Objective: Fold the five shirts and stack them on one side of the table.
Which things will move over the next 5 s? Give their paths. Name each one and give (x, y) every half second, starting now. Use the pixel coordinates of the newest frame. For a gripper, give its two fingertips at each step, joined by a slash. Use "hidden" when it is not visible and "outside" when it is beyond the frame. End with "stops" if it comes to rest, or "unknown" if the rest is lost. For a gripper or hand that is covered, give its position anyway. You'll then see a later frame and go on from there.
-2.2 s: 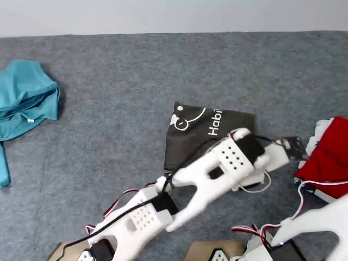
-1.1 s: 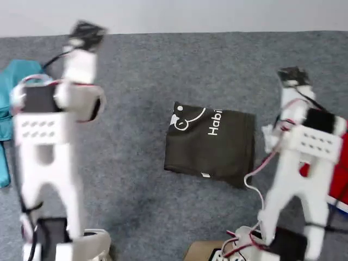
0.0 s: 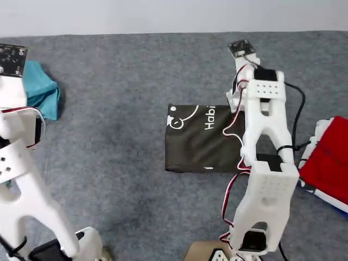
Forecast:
dark olive printed shirt: (208, 139) (208, 139) (208, 139) (208, 139) (210, 138) (217, 132) (223, 121) (223, 117) stops
left gripper: (15, 142)/(23, 141) (15, 142)/(23, 141) (16, 143)/(23, 142) (17, 145)/(25, 144) (18, 145)/(26, 144) (20, 146)/(27, 145) stops
right gripper: (243, 109)/(253, 107) (232, 118)/(246, 117) (223, 127)/(241, 127) (222, 132)/(238, 132) (232, 130)/(239, 130) (239, 119)/(244, 116) (239, 108)/(244, 104) (238, 102)/(246, 97) (237, 94)/(252, 89) (235, 93)/(254, 96) (229, 104)/(248, 110)

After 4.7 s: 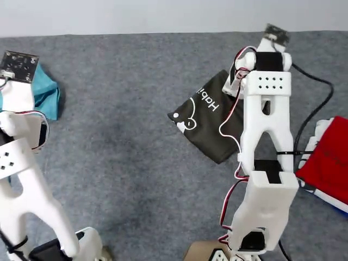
dark olive printed shirt: (223, 116) (223, 116) (223, 116) (239, 118) (270, 115) (306, 117) (320, 133) (326, 141) (332, 149) (336, 162) (335, 164)
right gripper: (235, 92)/(254, 99) (225, 111)/(244, 117) (231, 115)/(238, 118) (249, 110)/(254, 112) (280, 103)/(286, 105) (320, 105)/(326, 107) (340, 116)/(345, 119) outside outside outside outside

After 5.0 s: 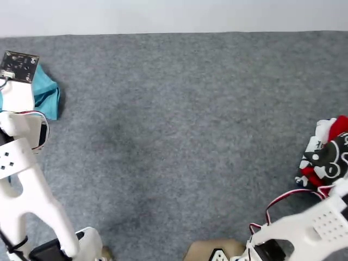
teal shirt: (23, 107) (23, 107) (23, 107) (23, 107) (23, 107) (23, 107) (23, 107) (23, 109) (23, 114) (103, 142) (147, 156)
left gripper: (21, 146)/(28, 146) (21, 146)/(28, 146) (21, 146)/(28, 146) (17, 144)/(26, 144) (13, 142)/(23, 142) (5, 128)/(22, 132) (30, 115)/(51, 122) (45, 110)/(59, 116) (55, 98)/(60, 101) (136, 128)/(140, 133) (149, 133)/(165, 149)
right gripper: outside outside (334, 148)/(346, 152) (323, 149)/(334, 152) (313, 149)/(323, 152) (298, 167)/(307, 169) (294, 172)/(303, 174) stops

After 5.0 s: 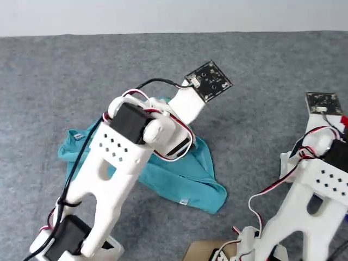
left gripper: (149, 133)/(165, 149) (97, 141)/(117, 158) (64, 166)/(76, 186) (64, 177)/(70, 197) (70, 184)/(73, 201) (71, 187)/(74, 200) (74, 191)/(76, 196) (69, 178)/(71, 183) (72, 177)/(75, 187) (73, 175)/(79, 194) (71, 166)/(80, 188)

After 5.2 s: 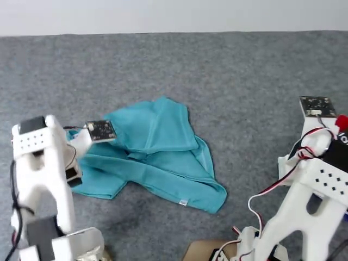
teal shirt: (147, 156) (147, 156) (147, 156) (147, 156) (147, 155) (147, 154) (147, 153) (147, 153) (146, 151) (146, 150) (140, 120)
left gripper: (70, 160)/(79, 183) (67, 162)/(77, 186) (64, 164)/(75, 189) (61, 164)/(71, 185) (59, 158)/(64, 168) (57, 155)/(61, 160) (56, 154)/(60, 159) (56, 154)/(59, 159) (55, 154)/(59, 158) (54, 153)/(58, 158) (57, 112)/(60, 115)
right gripper: (293, 174)/(301, 175) (284, 174)/(293, 174) (276, 173)/(284, 173) (259, 175)/(267, 172) (230, 181)/(236, 172) (204, 195)/(206, 179) (188, 212)/(185, 192) (184, 212)/(181, 195) (186, 203)/(185, 191) (188, 194)/(188, 188) (209, 120)/(212, 116)

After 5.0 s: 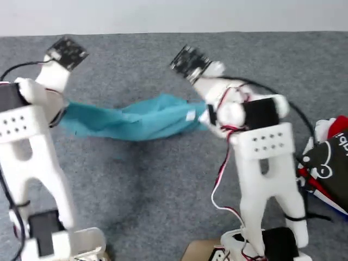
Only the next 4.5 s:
teal shirt: (140, 120) (153, 91) (158, 94) (160, 111) (155, 135) (150, 159) (164, 153) (174, 144) (177, 133) (180, 133)
left gripper: (57, 112)/(60, 115) (48, 69)/(53, 71) (3, 49)/(11, 50) (0, 52)/(0, 53) (0, 71)/(0, 73) (0, 89)/(0, 92) (51, 86)/(54, 89) (88, 75)/(93, 78) (99, 60)/(104, 64) (105, 70)/(111, 75)
right gripper: (209, 120)/(212, 116) (244, 66)/(248, 62) (294, 36)/(300, 32) (332, 41)/(344, 42) (324, 70)/(337, 66) (316, 98)/(330, 89) (278, 94)/(286, 88) (252, 83)/(257, 79) (247, 65)/(252, 61) (253, 71)/(258, 66)

